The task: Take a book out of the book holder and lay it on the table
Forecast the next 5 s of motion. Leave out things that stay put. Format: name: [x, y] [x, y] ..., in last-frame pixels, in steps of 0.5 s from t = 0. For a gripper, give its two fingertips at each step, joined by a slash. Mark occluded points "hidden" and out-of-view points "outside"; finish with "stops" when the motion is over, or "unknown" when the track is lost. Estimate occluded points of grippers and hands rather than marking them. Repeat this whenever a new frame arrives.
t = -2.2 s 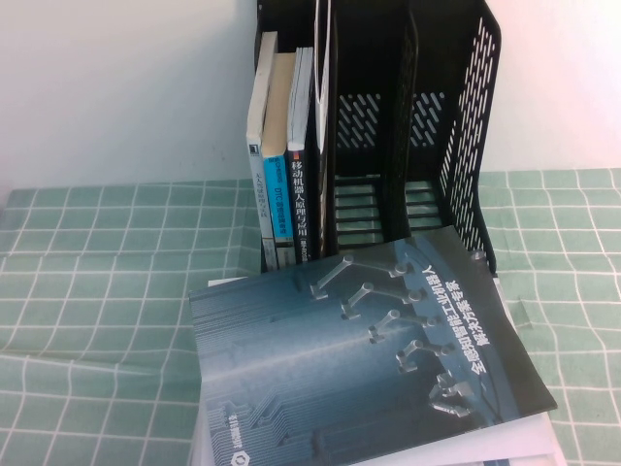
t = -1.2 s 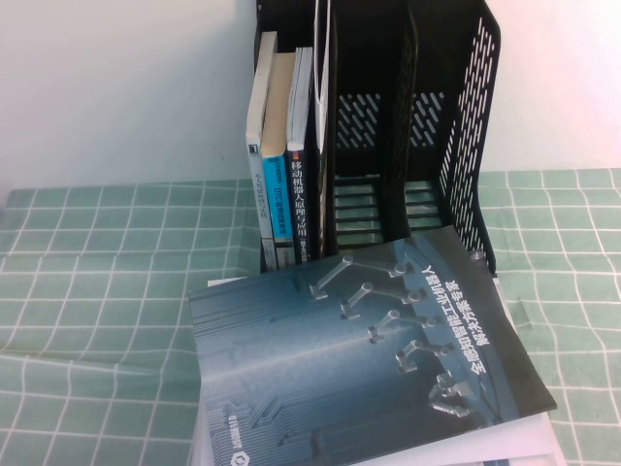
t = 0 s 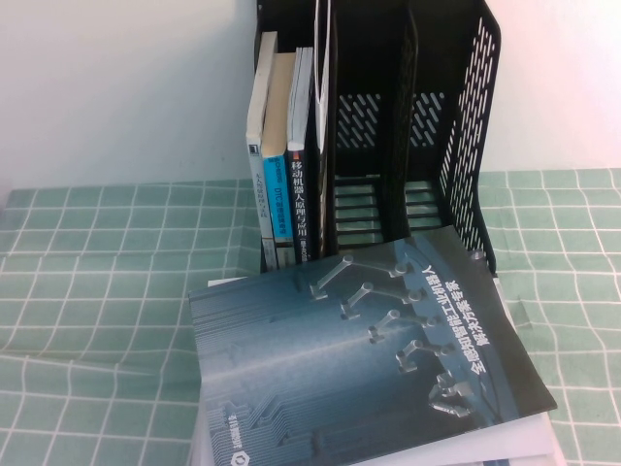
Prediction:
white AgileX booklet: [322, 121] [322, 121] [322, 121] [322, 121] [327, 121] [332, 121] [335, 121] [336, 121] [342, 125] [352, 98] [363, 94]
robot's left gripper: outside outside [133, 135]/[133, 135] [249, 112]/[249, 112] [315, 122]/[315, 122] [337, 124]/[337, 124] [339, 117]/[339, 117] [339, 116]/[339, 116] [323, 132]/[323, 132] [197, 81]/[197, 81] [46, 215]/[46, 215]
robot's right gripper: outside outside [575, 162]/[575, 162] [377, 158]/[377, 158] [344, 164]/[358, 151] [342, 168]/[371, 148] [346, 216]/[374, 197] [328, 170]/[356, 150] [345, 165]/[347, 163] [365, 98]/[367, 97] outside

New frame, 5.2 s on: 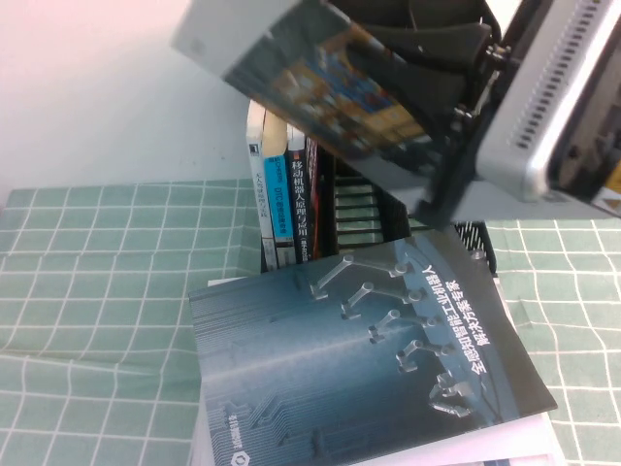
white AgileX booklet: [367, 105] [389, 245] [401, 351] [384, 338] [386, 346] stops
robot's left gripper: outside [66, 407]/[67, 407] [61, 368]/[61, 368] [70, 383]/[70, 383] [78, 400]/[79, 400] [63, 377]/[64, 377] [12, 429]/[12, 429] outside outside outside outside
robot's right gripper: [351, 40]/[352, 37] [372, 247]/[372, 244] [358, 411]/[357, 409] [332, 373]/[332, 370] [278, 441]/[282, 364] [316, 157]/[318, 151] outside outside outside outside outside

